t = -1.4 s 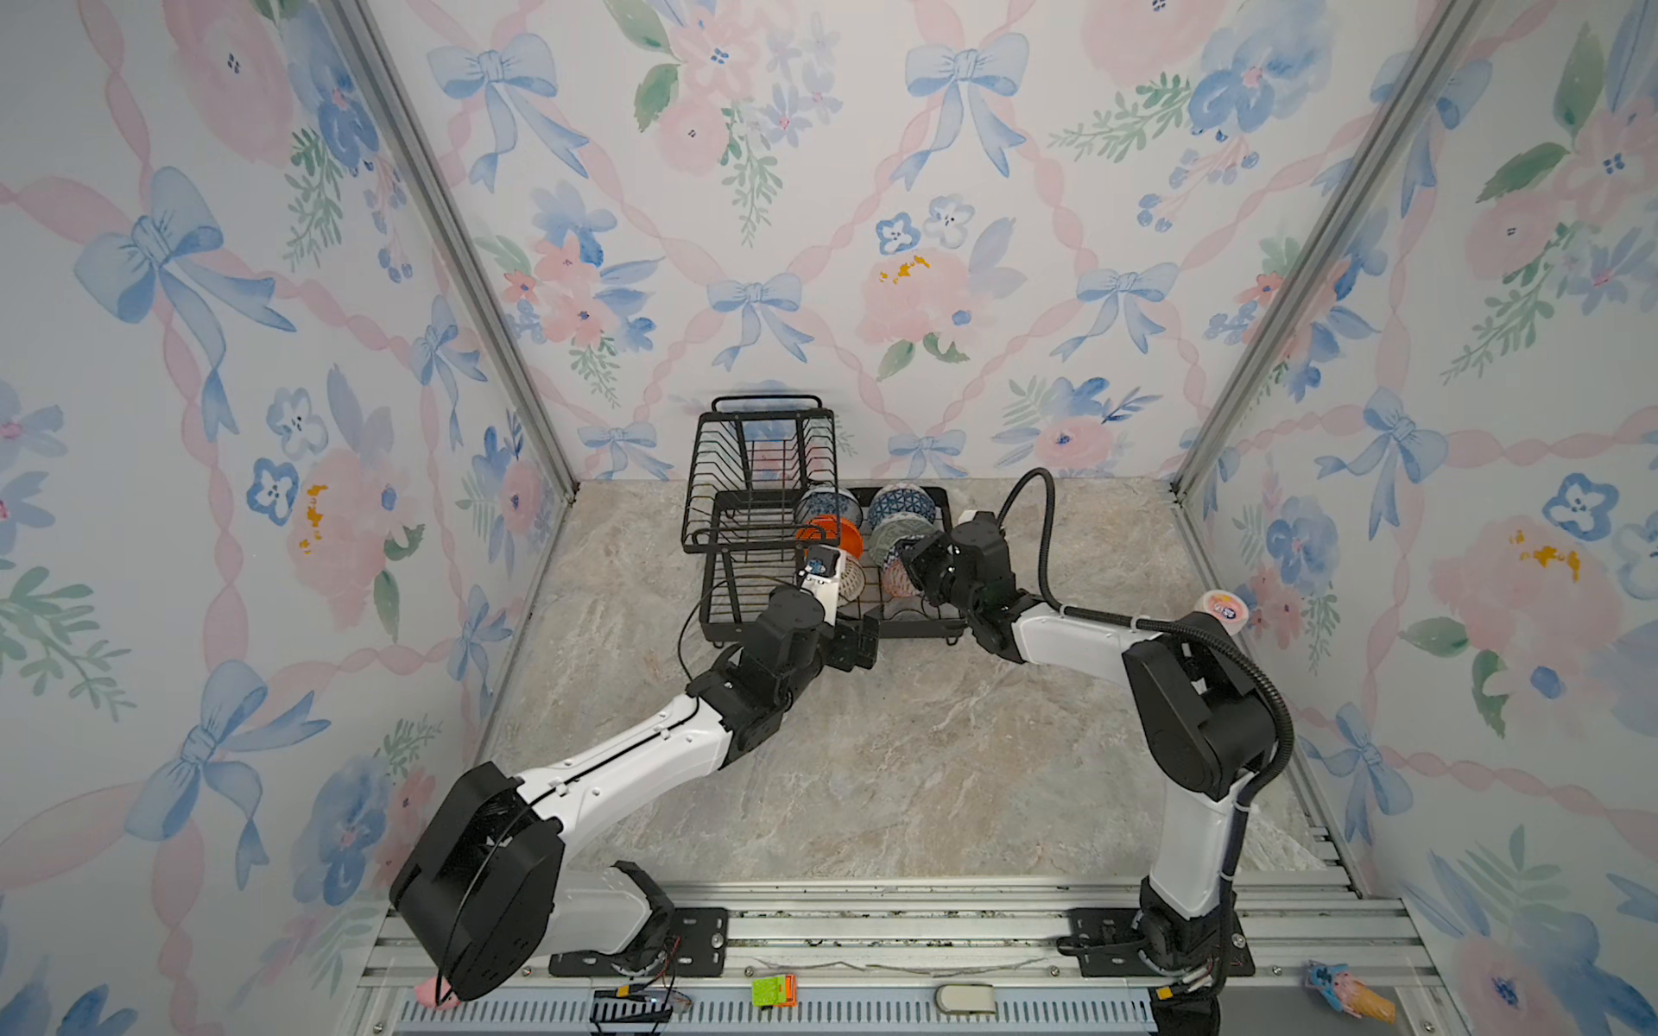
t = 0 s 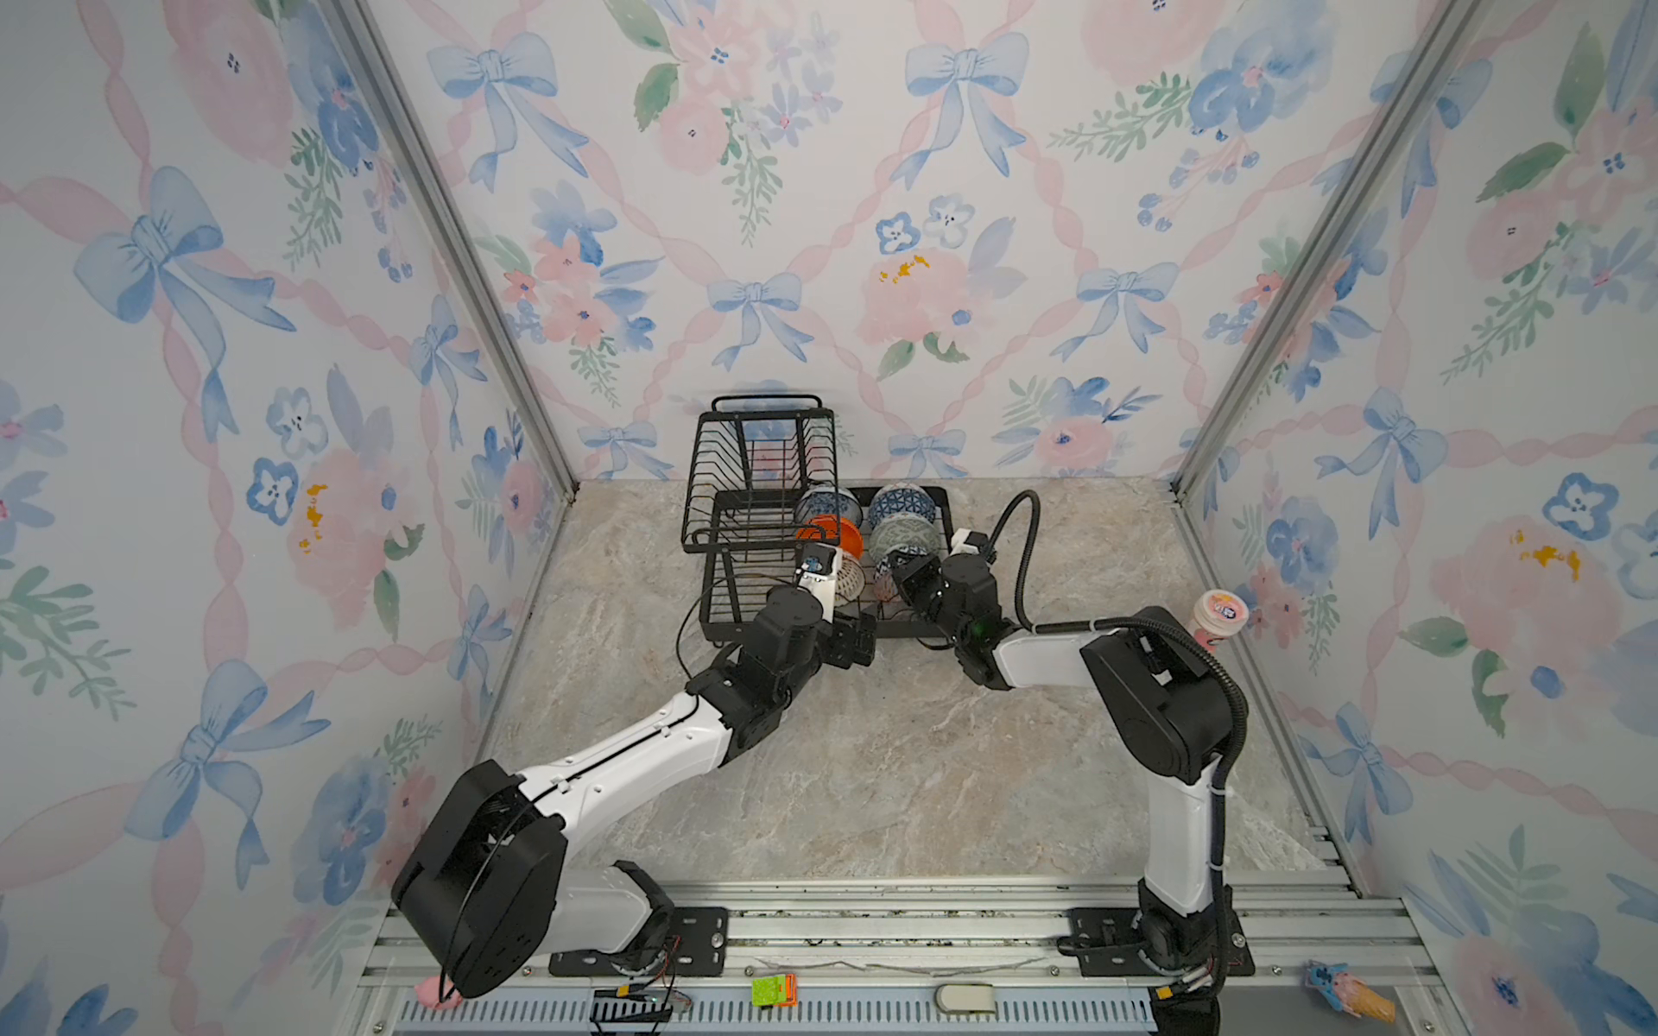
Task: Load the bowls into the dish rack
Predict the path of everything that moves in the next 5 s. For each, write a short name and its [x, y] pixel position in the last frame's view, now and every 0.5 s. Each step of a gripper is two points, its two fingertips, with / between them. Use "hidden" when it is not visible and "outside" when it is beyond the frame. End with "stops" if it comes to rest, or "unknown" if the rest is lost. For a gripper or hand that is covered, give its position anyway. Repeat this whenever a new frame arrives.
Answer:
robot's left gripper: [812, 588]/[877, 606] [812, 588]/[877, 606] [812, 588]/[876, 606] [812, 588]/[876, 606] [810, 589]/[875, 606] [793, 582]/[861, 600] [686, 601]/[760, 597] [567, 669]/[633, 631] [579, 677]/[644, 646] [614, 646]/[681, 632] [630, 633]/[696, 626]
robot's right gripper: [890, 555]/[891, 558] [890, 562]/[893, 569] [890, 562]/[896, 573] [895, 553]/[905, 568] [899, 543]/[911, 562] [909, 519]/[943, 554] [995, 516]/[1039, 552] [1064, 547]/[1127, 572] [1093, 590]/[1163, 608] [1091, 606]/[1160, 618] [1088, 616]/[1154, 625]

